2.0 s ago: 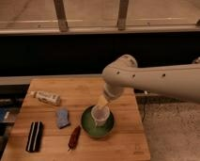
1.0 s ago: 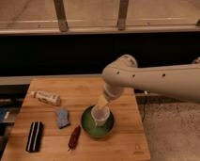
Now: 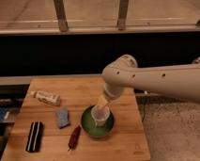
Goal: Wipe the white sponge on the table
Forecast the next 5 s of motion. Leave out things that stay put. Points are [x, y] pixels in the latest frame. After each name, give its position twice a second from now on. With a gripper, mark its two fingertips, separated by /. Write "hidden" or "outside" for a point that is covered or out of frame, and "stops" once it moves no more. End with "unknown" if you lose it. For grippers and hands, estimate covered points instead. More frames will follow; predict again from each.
robot's right gripper: [99, 109]/[116, 95] [95, 105]/[112, 90] [73, 99]/[89, 83] [66, 99]/[81, 83] [62, 105]/[76, 87] [57, 116]/[69, 99] [55, 120]/[67, 103] [55, 120]/[67, 103] [56, 121]/[68, 105] [57, 121]/[69, 106] [55, 123]/[66, 109]

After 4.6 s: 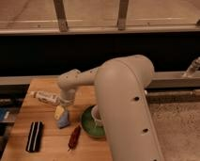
blue-grey sponge: [63, 118] [62, 121] [61, 124] [62, 126] [68, 123] [71, 117] [66, 119] [60, 127] [63, 130] [70, 124] [62, 121]
robot's right gripper: [56, 121]/[68, 107] [54, 123]/[66, 109] [55, 123]/[62, 114] [59, 118]/[60, 117] [67, 116]/[67, 115] [71, 108]/[72, 108] [59, 105]/[60, 104] [50, 117]/[51, 116] [61, 123]/[62, 122] [67, 115]/[68, 115] [58, 114]/[59, 113]

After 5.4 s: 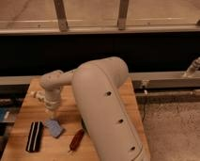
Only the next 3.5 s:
blue-grey sponge: [54, 128] [63, 131] [67, 124] [58, 122] [58, 129] [65, 125] [66, 123] [64, 125]
robot's right gripper: [50, 120]/[51, 119] [59, 124]/[59, 123] [66, 115]/[66, 115] [54, 112]/[55, 111] [51, 122]/[51, 121] [63, 119]/[64, 118] [61, 114]/[63, 111] [57, 123]/[65, 111]

